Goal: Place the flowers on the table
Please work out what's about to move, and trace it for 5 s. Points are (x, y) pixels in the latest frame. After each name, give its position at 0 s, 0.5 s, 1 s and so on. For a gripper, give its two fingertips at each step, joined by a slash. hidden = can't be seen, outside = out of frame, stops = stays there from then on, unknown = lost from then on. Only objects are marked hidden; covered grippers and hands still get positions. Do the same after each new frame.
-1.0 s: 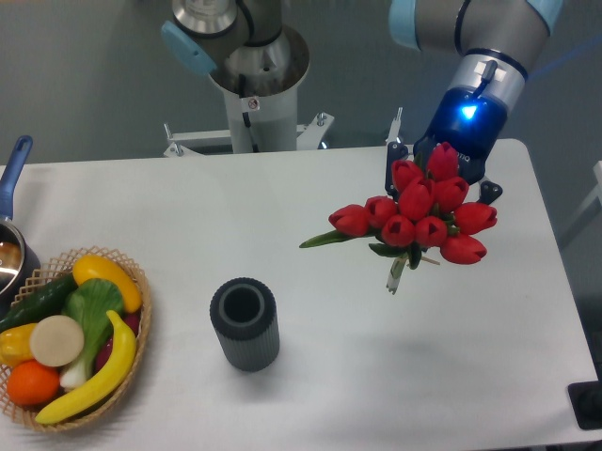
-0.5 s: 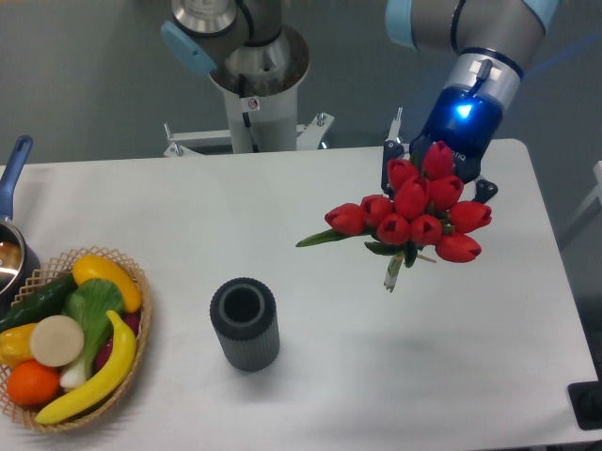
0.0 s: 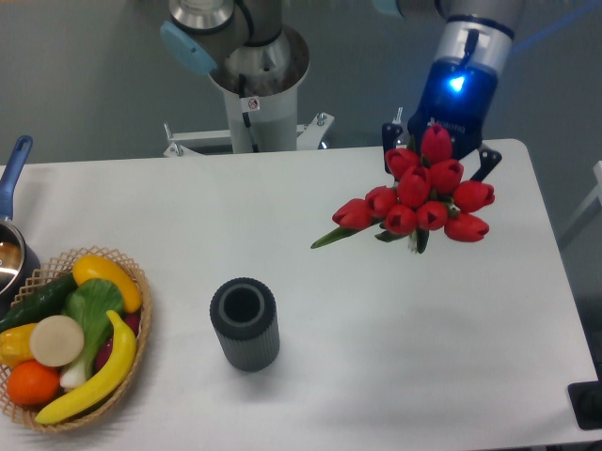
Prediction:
red tulip bouquet: (418, 195) (423, 186) (415, 215) (407, 244) (401, 260) (390, 278) (383, 287) (377, 294) (380, 300) stops
gripper: (432, 225)/(398, 215) (440, 198)/(407, 193) (426, 222)/(398, 217) (433, 234)/(407, 227) (426, 250)/(402, 242) (414, 269)/(391, 260) (406, 276)/(384, 266) (404, 281)/(378, 269) (425, 287)/(378, 266) (437, 262)/(384, 245) (472, 202)/(418, 183)

